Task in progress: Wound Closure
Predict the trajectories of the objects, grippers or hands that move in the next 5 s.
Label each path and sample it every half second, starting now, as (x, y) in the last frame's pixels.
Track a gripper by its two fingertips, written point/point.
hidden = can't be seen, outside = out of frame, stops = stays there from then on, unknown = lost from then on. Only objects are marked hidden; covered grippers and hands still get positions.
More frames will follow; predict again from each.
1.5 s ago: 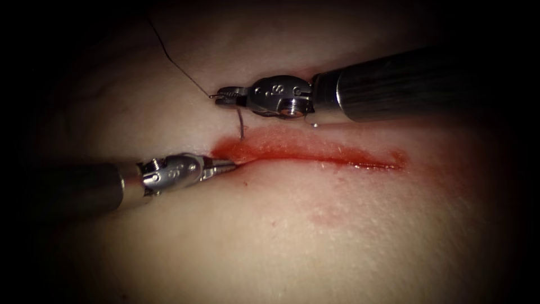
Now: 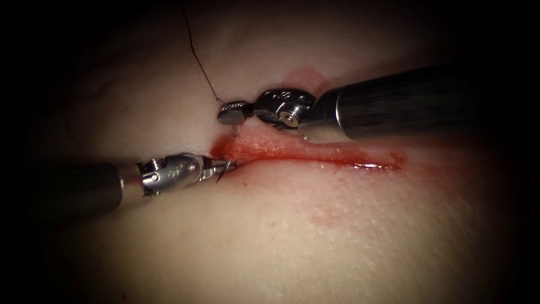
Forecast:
curved suture needle: (233, 140) (231, 150) (229, 159) (230, 158) (232, 152) (235, 147) (237, 143) (239, 139) (240, 138) (242, 134) (243, 134)
black suture thread: (194, 54) (192, 60) (189, 65) (205, 61) (216, 56) (217, 53) (216, 51) stops
left gripper: (235, 162)/(236, 167) (232, 164)/(234, 169) (230, 165)/(231, 170) (232, 163)/(233, 169) (233, 161)/(234, 168) (232, 161)/(233, 171) (234, 160)/(234, 173) (238, 157)/(238, 176) (237, 155)/(237, 179) (242, 155)/(243, 177) (247, 154)/(248, 179)
right gripper: (221, 108)/(219, 118) (219, 117)/(216, 127) (218, 126)/(214, 137) (224, 124)/(220, 142) (240, 115)/(235, 137) (260, 106)/(255, 129) (272, 107)/(267, 131) (279, 116)/(275, 140) (279, 120)/(275, 145) (276, 123)/(272, 147) (271, 123)/(267, 149)

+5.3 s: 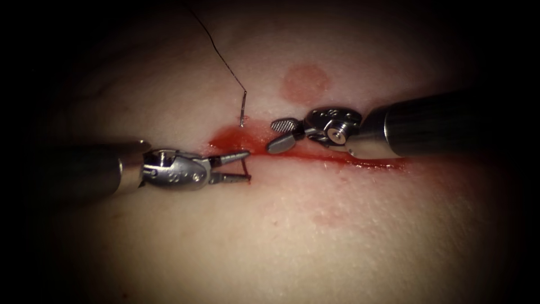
curved suture needle: (243, 134) (244, 134) (242, 133) (240, 137) (238, 151) (232, 163) (222, 179) (217, 166) (218, 124) (222, 104) (232, 124)
black suture thread: (215, 48) (214, 49) (217, 49) (224, 51) (223, 57) (232, 62) (231, 66) (229, 66) (220, 50) stops
left gripper: (251, 153)/(251, 178) (254, 160)/(254, 177) (248, 166)/(248, 176) (236, 167)/(236, 177) (232, 175)/(232, 184) (222, 175)/(221, 184) (205, 191)/(203, 200) (200, 182)/(198, 192) (199, 149)/(199, 160) (205, 134)/(206, 145) (213, 161)/(214, 172)
right gripper: (270, 125)/(267, 149) (272, 125)/(267, 150) (275, 126)/(271, 150) (276, 127)/(273, 152) (276, 127)/(273, 152) (276, 127)/(272, 153) (276, 129)/(272, 154) (275, 131)/(271, 156) (274, 131)/(269, 155) (272, 124)/(268, 150) (255, 128)/(253, 154)

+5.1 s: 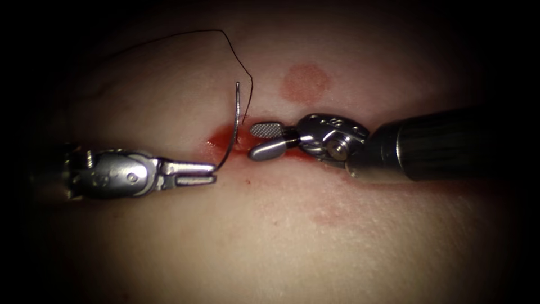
curved suture needle: (234, 130) (237, 139) (240, 146) (240, 146) (241, 145) (243, 146) (244, 147) (245, 147) (242, 150) (241, 152) (247, 143)
left gripper: (215, 168)/(216, 179) (218, 178)/(219, 189) (222, 186)/(222, 197) (221, 187)/(221, 198) (225, 186)/(225, 198) (229, 187)/(229, 198) (231, 189)/(230, 200) (232, 191)/(231, 202) (229, 194)/(228, 205) (231, 177)/(229, 209) (222, 170)/(221, 214)
right gripper: (251, 129)/(249, 155) (246, 127)/(244, 152) (242, 124)/(239, 148) (243, 125)/(241, 149) (247, 129)/(244, 153) (243, 131)/(241, 156) (235, 131)/(234, 156) (229, 130)/(228, 155) (229, 134)/(228, 146) (230, 131)/(229, 140) (237, 118)/(236, 127)

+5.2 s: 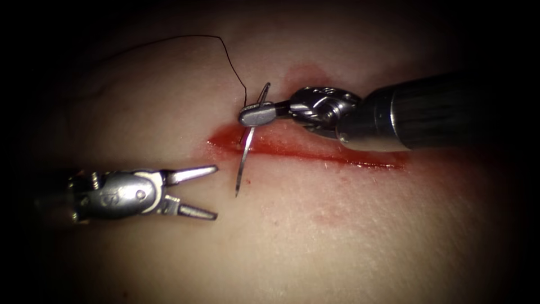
curved suture needle: (250, 139) (256, 120) (260, 109) (269, 114) (268, 117) (264, 118) (258, 119) (251, 121) (244, 123) (239, 123) (234, 123)
black suture thread: (222, 54) (220, 58) (219, 64) (220, 68) (217, 69) (212, 69) (208, 69) (206, 70) (203, 70) (200, 70) (195, 71)
left gripper: (217, 168)/(217, 216) (201, 161)/(198, 209) (216, 151)/(217, 180) (235, 149)/(234, 159) (240, 150)/(238, 155) (242, 150)/(239, 154) (242, 151)/(238, 154) (235, 154)/(231, 158) (228, 158)/(224, 162) stops
right gripper: (240, 112)/(239, 121) (246, 90)/(246, 99) (249, 76)/(248, 85) (259, 78)/(258, 88) (258, 80)/(257, 89) (253, 80)/(253, 89) (248, 81)/(247, 90) (241, 83)/(240, 93) (235, 86)/(233, 96) (227, 86)/(226, 97) (221, 90)/(219, 102)

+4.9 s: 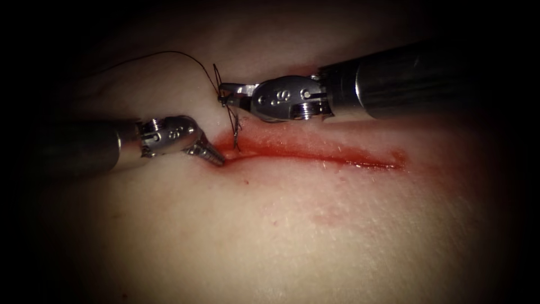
curved suture needle: (235, 122) (234, 131) (237, 131) (242, 130) (241, 131) (241, 131) (234, 137) (235, 143) (239, 146) (240, 143) (236, 142)
black suture thread: (196, 71) (193, 73) (191, 75) (193, 73) (192, 72) (188, 77) (186, 78) (184, 81) (182, 86) (187, 79) (187, 78)
left gripper: (227, 161)/(223, 165) (225, 163)/(221, 167) (224, 171)/(221, 176) (231, 164)/(228, 169) (242, 153)/(237, 155) (241, 163)/(228, 168) (238, 159)/(226, 167) (239, 160)/(226, 168) (236, 159)/(226, 168) (236, 155)/(229, 165) (227, 146)/(225, 161)
right gripper: (221, 87)/(219, 99) (219, 101)/(218, 114) (220, 101)/(220, 114) (226, 101)/(226, 114) (224, 103)/(225, 117) (224, 102)/(224, 115) (216, 113)/(217, 125) (218, 119)/(220, 132) (223, 123)/(224, 135) (227, 119)/(227, 130) (223, 121)/(223, 133)

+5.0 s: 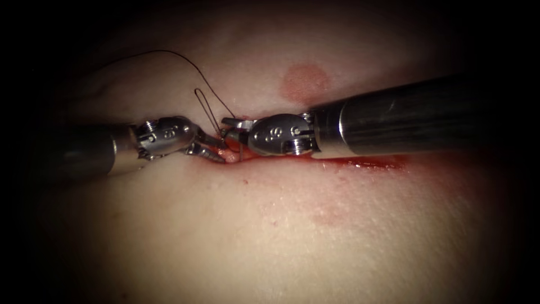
curved suture needle: (236, 142) (237, 137) (239, 135) (246, 134) (247, 136) (244, 139) (242, 140) (239, 141) (232, 147) (229, 151) (223, 159)
left gripper: (227, 146)/(225, 161) (222, 160)/(219, 176) (219, 173)/(216, 188) (219, 176)/(217, 190) (221, 179)/(218, 194) (222, 181)/(219, 196) (222, 183)/(219, 197) stops
right gripper: (223, 121)/(223, 133) (223, 114)/(221, 126) (227, 110)/(224, 121) (238, 105)/(233, 117) (237, 105)/(231, 116) (234, 107)/(228, 119) (232, 106)/(226, 116) (228, 106)/(221, 115) (219, 111)/(212, 120) (214, 116)/(208, 125) (207, 123)/(198, 134)

